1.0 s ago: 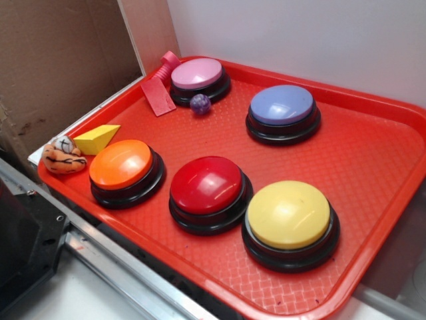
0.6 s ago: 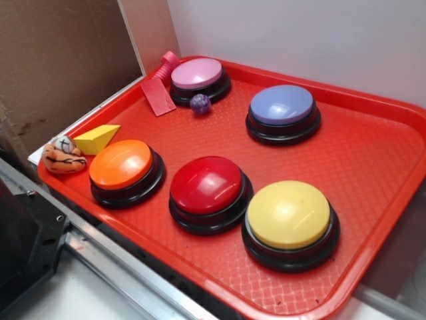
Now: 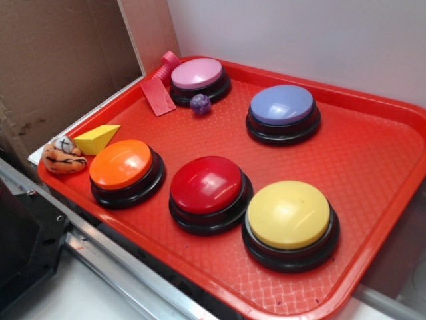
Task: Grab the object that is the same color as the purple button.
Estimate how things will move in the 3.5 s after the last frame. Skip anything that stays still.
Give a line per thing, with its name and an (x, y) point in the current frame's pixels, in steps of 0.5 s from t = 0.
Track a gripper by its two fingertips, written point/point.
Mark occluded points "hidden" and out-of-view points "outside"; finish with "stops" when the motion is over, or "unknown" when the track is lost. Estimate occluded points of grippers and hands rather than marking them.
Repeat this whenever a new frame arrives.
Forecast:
small purple ball: (200, 104) (200, 104) (200, 104) (200, 104) (201, 104) (201, 99) (201, 72) (160, 1)
robot's right gripper: outside (132, 39)/(183, 27) (175, 88)/(220, 75) (181, 103)/(226, 92) (183, 111)/(224, 102) (192, 112)/(219, 107) (189, 79)/(217, 79) outside

